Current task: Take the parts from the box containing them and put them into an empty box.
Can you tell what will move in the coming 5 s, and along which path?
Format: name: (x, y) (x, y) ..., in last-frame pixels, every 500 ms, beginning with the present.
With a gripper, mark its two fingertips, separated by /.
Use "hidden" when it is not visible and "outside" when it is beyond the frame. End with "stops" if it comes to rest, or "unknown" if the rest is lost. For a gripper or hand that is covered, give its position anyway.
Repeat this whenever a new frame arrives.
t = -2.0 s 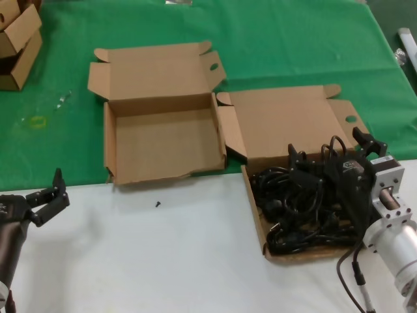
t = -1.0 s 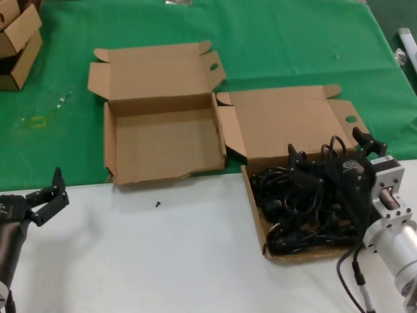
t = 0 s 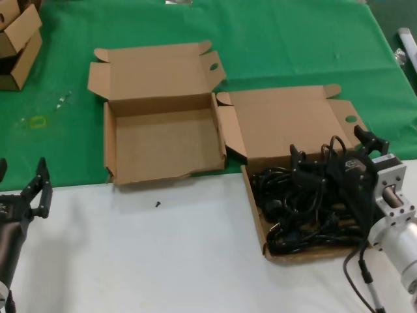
black bundled power cord: (311, 189) (311, 189) (311, 189) (311, 189) (311, 189) (311, 189) (311, 188) (312, 185) (314, 179) (291, 163) (243, 141)
robot's left gripper: (11, 164)/(48, 162) (22, 162)/(39, 161) (28, 161)/(33, 160) stops
robot's right gripper: (295, 148)/(357, 129) (289, 153)/(344, 113) (301, 182)/(325, 116) (332, 213)/(315, 146) (340, 210)/(312, 153) (335, 204)/(309, 156) (327, 198)/(309, 163) (320, 191)/(312, 176) (321, 186)/(317, 177) (311, 164)/(308, 154) (260, 144)/(257, 134)

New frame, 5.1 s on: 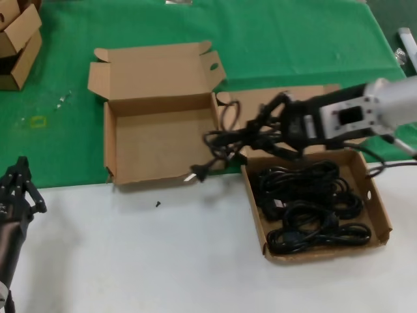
black bundled power cord: (233, 137) (179, 129) (160, 127) (165, 129) (167, 136) (169, 142) stops
robot's left gripper: (28, 161)/(33, 160) (28, 161)/(33, 160) (28, 161)/(33, 160) (28, 161)/(33, 160) (28, 161)/(33, 160) (28, 161)/(33, 160) (28, 161)/(33, 160) (26, 161)/(34, 160) (16, 163)/(43, 161) (4, 167)/(54, 164) outside/(63, 168)
robot's right gripper: (247, 142)/(244, 132) (190, 133)/(188, 123) (165, 130)/(163, 121) (171, 133)/(169, 125) (172, 137)/(168, 123) (180, 136)/(171, 103) (200, 137)/(188, 87) (199, 143)/(193, 82) (195, 145)/(207, 83) (205, 143)/(236, 89) (230, 142)/(278, 100)

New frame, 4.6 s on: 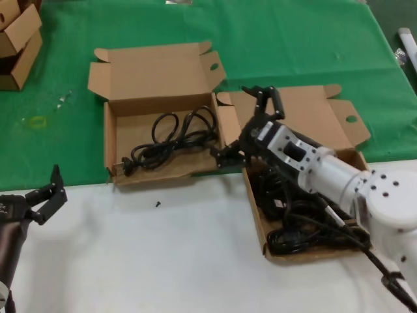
robot's left gripper: (0, 168)/(56, 165) outside/(63, 168) stops
robot's right gripper: (209, 143)/(244, 90) (237, 143)/(287, 103) (279, 146)/(339, 124) (292, 147)/(355, 130) stops

